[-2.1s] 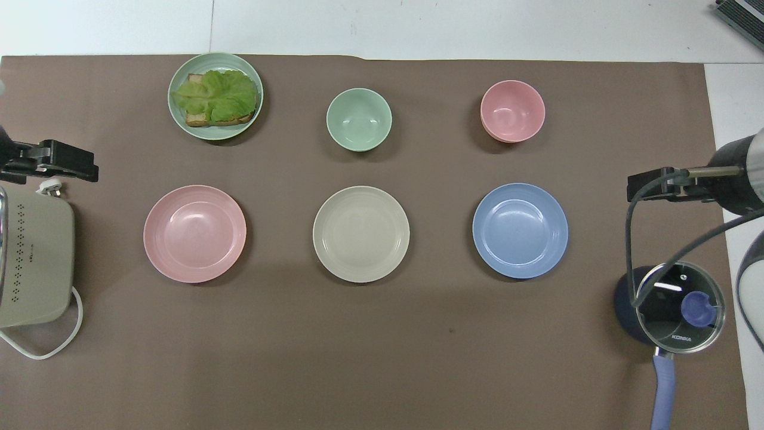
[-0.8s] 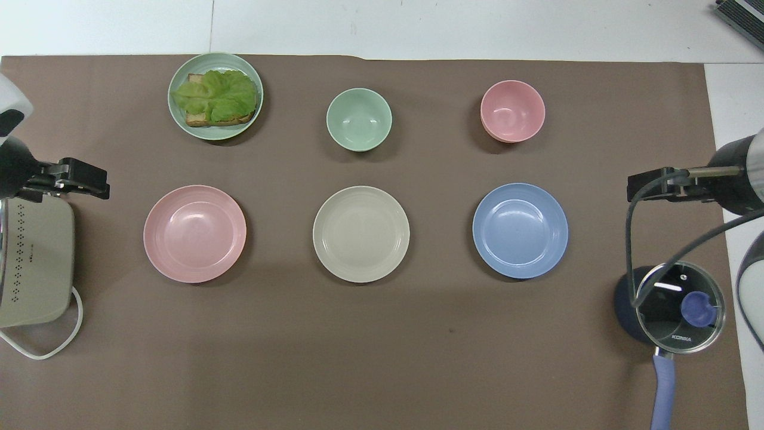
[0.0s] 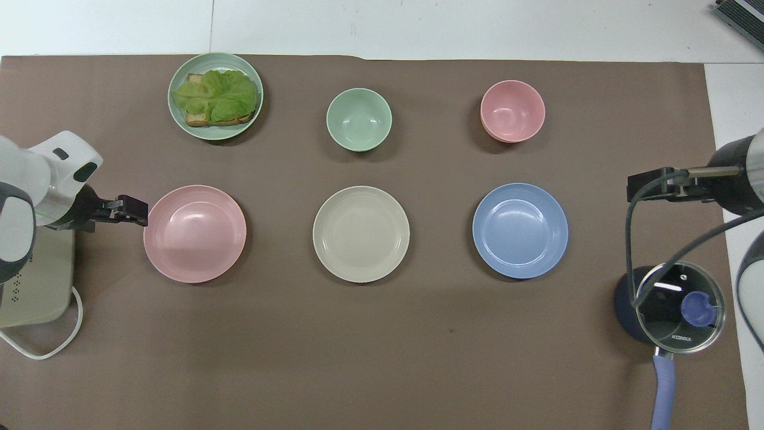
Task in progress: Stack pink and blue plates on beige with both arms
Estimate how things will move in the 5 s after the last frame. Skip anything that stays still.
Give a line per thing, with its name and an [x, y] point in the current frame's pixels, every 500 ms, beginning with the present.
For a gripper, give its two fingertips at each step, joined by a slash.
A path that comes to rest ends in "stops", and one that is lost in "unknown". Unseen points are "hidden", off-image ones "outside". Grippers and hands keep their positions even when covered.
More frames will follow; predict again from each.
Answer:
pink plate: [195, 234] [195, 234] [195, 234] [200, 232] [277, 224] [360, 230] stops
robot's left gripper: [140, 219]/[91, 225] [160, 228]/[116, 239] [154, 241]/[140, 245] [147, 242]/[145, 242] [230, 235]/[228, 236] [315, 241]/[313, 242] [319, 235]/[297, 243] [235, 207]/[188, 218] [161, 196]/[104, 196] [100, 190]/[35, 189] [90, 189]/[24, 190]

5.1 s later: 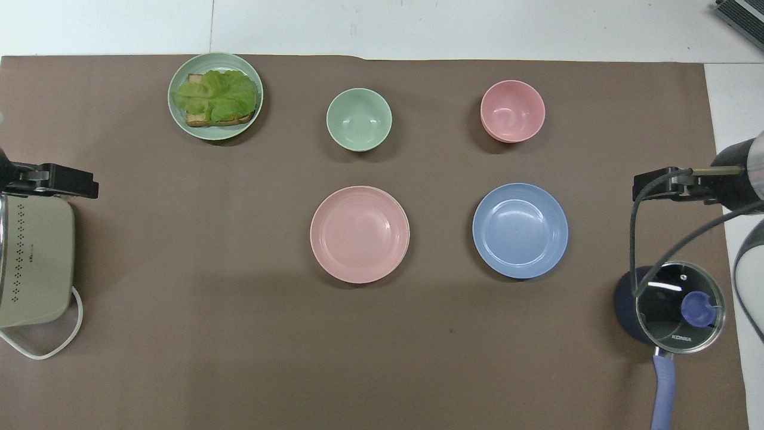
blue plate: [521, 231] [521, 231] [521, 231] [521, 231] [521, 231] [519, 228] [506, 219] [470, 221] [415, 230] [375, 236] [363, 236]
robot's right gripper: [694, 193]/[629, 191] [657, 199]/[601, 197] [608, 201]/[561, 199] [590, 209]/[547, 208] [581, 214]/[543, 214] [555, 218]/[549, 218] [547, 211]/[545, 211] [522, 210]/[520, 210] [462, 227]/[460, 227] [426, 227]/[424, 227] [412, 229]/[410, 229]

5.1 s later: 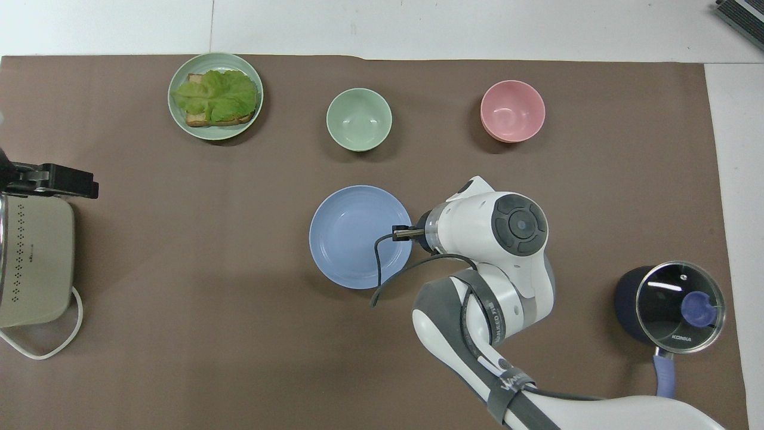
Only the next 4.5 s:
robot's right gripper: [407, 230]/[405, 230] [404, 233]/[402, 233] [407, 231]/[401, 231] [417, 223]/[389, 225] [452, 198]/[410, 197] [557, 179]/[508, 173] [630, 184]/[569, 179] [644, 185]/[581, 180] [670, 197]/[604, 194] [684, 193]/[616, 189]

